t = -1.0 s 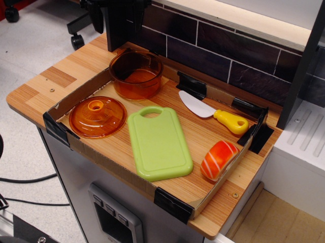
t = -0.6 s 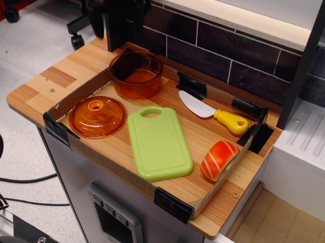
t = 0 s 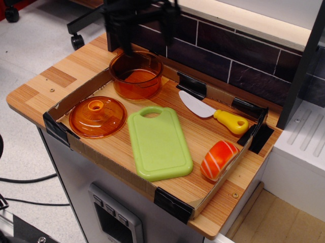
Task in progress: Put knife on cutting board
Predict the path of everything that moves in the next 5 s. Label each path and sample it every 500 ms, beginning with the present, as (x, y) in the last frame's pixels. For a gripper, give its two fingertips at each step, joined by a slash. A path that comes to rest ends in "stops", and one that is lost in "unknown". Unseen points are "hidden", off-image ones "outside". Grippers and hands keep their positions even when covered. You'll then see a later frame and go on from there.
toy knife with yellow handle: (214, 113) (214, 113) (214, 113) (214, 112) (213, 113) (213, 112) (212, 111) (221, 89) (200, 105) (172, 123) (161, 120)
black robot gripper: (128, 56)/(169, 45) (174, 89)/(210, 74) (207, 114)/(241, 99) (217, 137)/(249, 122) (219, 141)/(251, 126) (226, 139)/(248, 127) (226, 137)/(248, 126) (233, 110)/(258, 101) (204, 128)/(236, 119) (170, 153)/(202, 148) (155, 151)/(184, 148)

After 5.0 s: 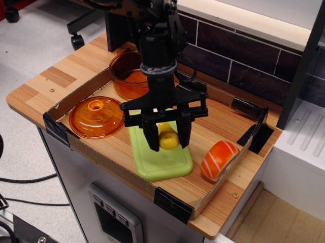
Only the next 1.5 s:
toy knife with yellow handle: (161, 120) (156, 135) stops
black robot gripper: (155, 151)/(184, 148) (148, 151)/(187, 147) (151, 120)/(199, 110) (153, 70)/(196, 56)

